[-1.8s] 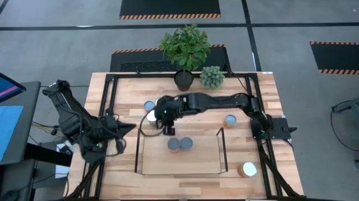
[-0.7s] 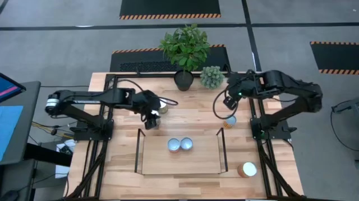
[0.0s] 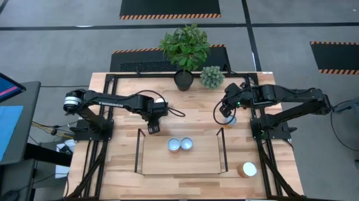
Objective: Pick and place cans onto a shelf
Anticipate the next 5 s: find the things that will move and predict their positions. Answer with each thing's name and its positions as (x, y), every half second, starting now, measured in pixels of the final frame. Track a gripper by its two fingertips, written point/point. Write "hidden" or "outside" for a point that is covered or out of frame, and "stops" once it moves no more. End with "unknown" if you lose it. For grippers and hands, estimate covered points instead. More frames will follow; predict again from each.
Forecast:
tall can with white lid: hidden (156, 121) (158, 124) (157, 140) hidden hidden (153, 143) stops
robot's left gripper: (154, 117)/(155, 123) (155, 120)/(155, 121) (156, 123)/(156, 123) (154, 141)/(154, 141) (154, 145)/(154, 145) (153, 147)/(154, 149) (164, 118)/(165, 121) (163, 101)/(165, 103) (163, 106)/(164, 108) (164, 104)/(165, 106) (160, 104)/(161, 106)

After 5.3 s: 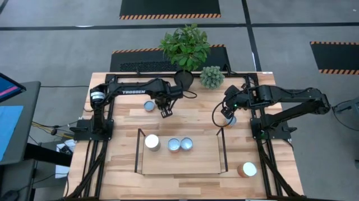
tall green can: (162, 104) (166, 115) (164, 129) (160, 147) (155, 165) (153, 164) (152, 163) (151, 162) hidden (151, 162) (151, 162)
robot's left gripper: (162, 104)/(162, 105) (163, 109)/(163, 109) (162, 137)/(162, 137) (152, 162)/(152, 162) (151, 166)/(151, 166) (152, 169)/(152, 169) (151, 169)/(151, 169) (153, 168)/(154, 170) (161, 113)/(162, 116) (152, 97)/(153, 98) (153, 107)/(154, 108)
robot's right gripper: (225, 101)/(228, 97) (225, 101)/(228, 97) (224, 101)/(228, 98) (224, 102)/(228, 98) (224, 102)/(228, 98) (224, 102)/(228, 98) (224, 102)/(228, 98) (224, 102)/(228, 98) (225, 102)/(229, 99) (230, 103)/(234, 99) (232, 103)/(235, 99)

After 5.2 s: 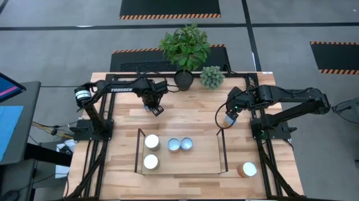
short silver can: (149, 106) hidden hidden hidden hidden hidden (185, 160) (189, 159) (190, 157) hidden hidden
robot's left gripper: (152, 107)/(153, 108) (150, 109)/(152, 111) (157, 114)/(157, 114) (172, 115)/(172, 115) (182, 140)/(182, 140) (188, 167)/(188, 167) (185, 168)/(185, 168) (187, 169)/(187, 169) (188, 165)/(189, 168) (181, 173)/(182, 176) (181, 180)/(181, 180)

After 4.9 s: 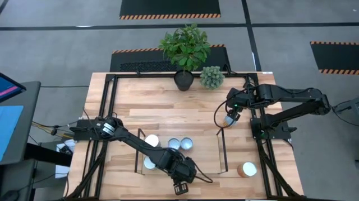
robot's left gripper: (182, 178)/(182, 178) (191, 167)/(191, 167) (188, 163)/(188, 163) (177, 137)/(177, 137) (177, 136)/(177, 136) (175, 138)/(175, 138) (171, 143)/(171, 143) (171, 144)/(171, 144) (173, 145)/(173, 145) (176, 129)/(176, 129) (147, 113)/(147, 113)
robot's right gripper: (231, 103)/(234, 99) (232, 103)/(234, 99) (232, 103)/(235, 99) (232, 103)/(235, 99) (232, 103)/(235, 99) (232, 103)/(235, 99) (232, 103)/(235, 99) (232, 103)/(235, 99) (232, 103)/(235, 99) (236, 106)/(239, 102) (238, 122)/(239, 117)

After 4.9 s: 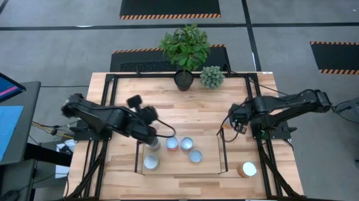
short orange can: (230, 122) (231, 123) (229, 120) (228, 119) (224, 116) (213, 111) (193, 135) (184, 155) (186, 161) (189, 161) (189, 161)
robot's left gripper: (152, 113)/(152, 113) (139, 116)/(139, 116) stops
robot's right gripper: (239, 119)/(241, 114) (232, 123)/(232, 118) (229, 118)/(234, 114) (228, 118)/(233, 114) (229, 113)/(229, 113) (218, 103)/(218, 103) (198, 127)/(198, 127) (184, 149)/(184, 149) (186, 153)/(186, 153) (188, 155)/(188, 154) (189, 156)/(189, 152)

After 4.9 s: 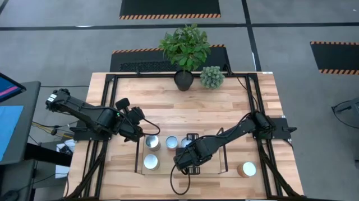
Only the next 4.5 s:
tall orange can: (247, 170) (247, 170) (247, 170) (247, 170) (247, 170) (246, 168) (241, 159) (231, 151) (188, 151) (173, 161)
robot's right gripper: (189, 156)/(189, 152) (195, 142)/(195, 138) (232, 150)/(233, 146) (256, 160)/(259, 158) (252, 162)/(259, 157) (252, 166)/(255, 163) (253, 154)/(253, 154) (247, 137)/(247, 137) (197, 136)/(197, 136) (175, 155)/(175, 155)

